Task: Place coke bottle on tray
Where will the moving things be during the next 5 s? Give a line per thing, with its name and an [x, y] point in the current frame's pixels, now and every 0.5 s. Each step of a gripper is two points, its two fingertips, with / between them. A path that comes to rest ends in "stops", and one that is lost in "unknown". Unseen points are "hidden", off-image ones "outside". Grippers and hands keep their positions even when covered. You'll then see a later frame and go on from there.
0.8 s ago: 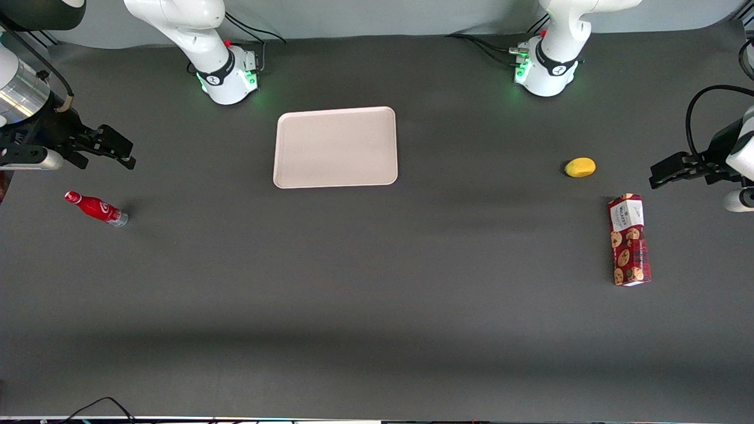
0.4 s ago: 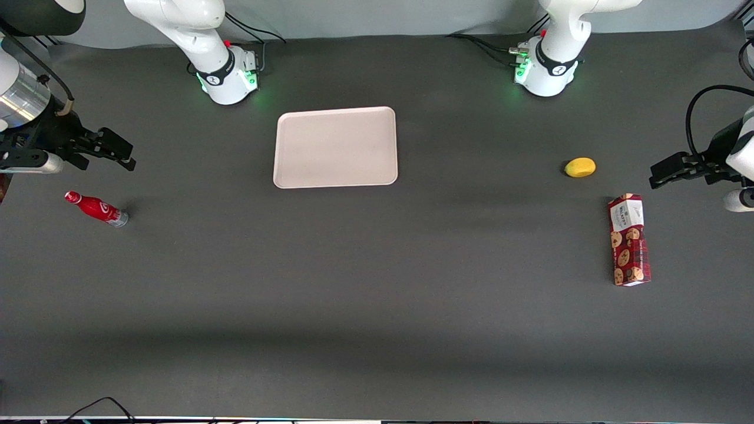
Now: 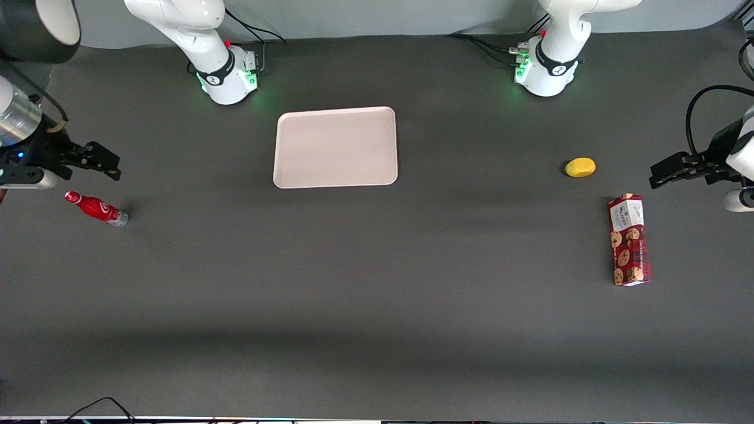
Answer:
red coke bottle: [98, 210] [98, 210] [98, 210] [98, 210] [96, 210] [102, 193] [109, 173] [145, 145] [234, 122] [279, 132] [283, 139]
gripper: [72, 176]/[116, 177] [42, 195]/[79, 189] [47, 204]/[82, 196] [58, 203]/[91, 196] [72, 202]/[86, 199] [72, 202]/[84, 199] [62, 186]/[76, 182] [115, 121]/[130, 118] [222, 106]/[235, 104] [268, 121]/[280, 121] [274, 131]/[285, 131]

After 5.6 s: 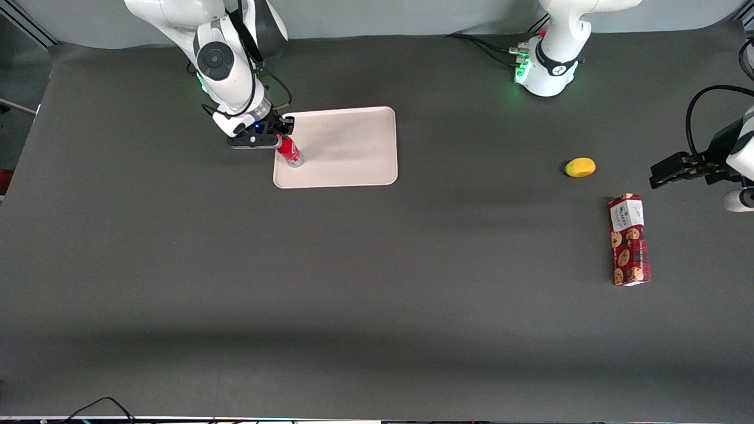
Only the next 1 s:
gripper: [273, 137]/[285, 137] [265, 136]/[295, 137] [211, 159]/[243, 160]

